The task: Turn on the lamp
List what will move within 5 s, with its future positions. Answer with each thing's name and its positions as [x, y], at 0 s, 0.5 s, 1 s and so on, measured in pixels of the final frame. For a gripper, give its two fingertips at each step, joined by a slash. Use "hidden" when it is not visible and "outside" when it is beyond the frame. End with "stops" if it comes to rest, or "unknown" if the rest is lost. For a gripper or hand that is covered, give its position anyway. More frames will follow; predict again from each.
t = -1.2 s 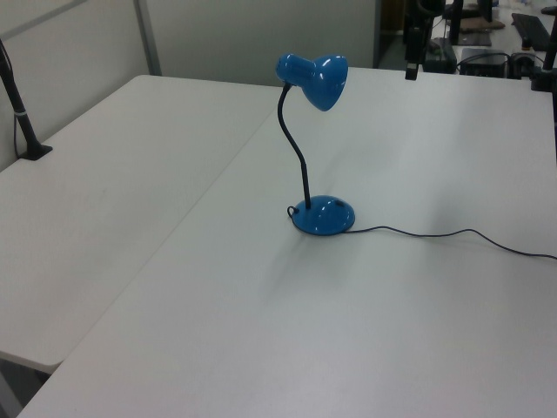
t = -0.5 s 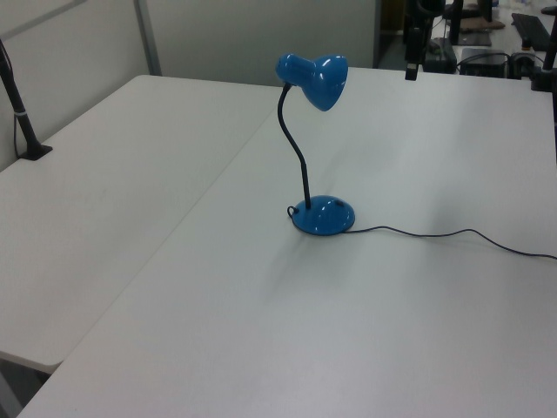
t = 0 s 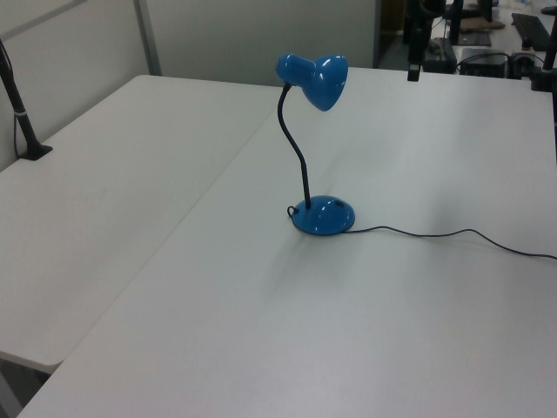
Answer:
gripper: [419, 65]/[412, 80] [419, 79]/[427, 96] [388, 131]/[389, 133] [351, 176]/[351, 176] [341, 196]/[341, 196] [340, 200]/[340, 200] [340, 202]/[340, 203] [339, 203]/[339, 203] [374, 188]/[374, 190] [414, 112]/[415, 128] [437, 49]/[433, 63]

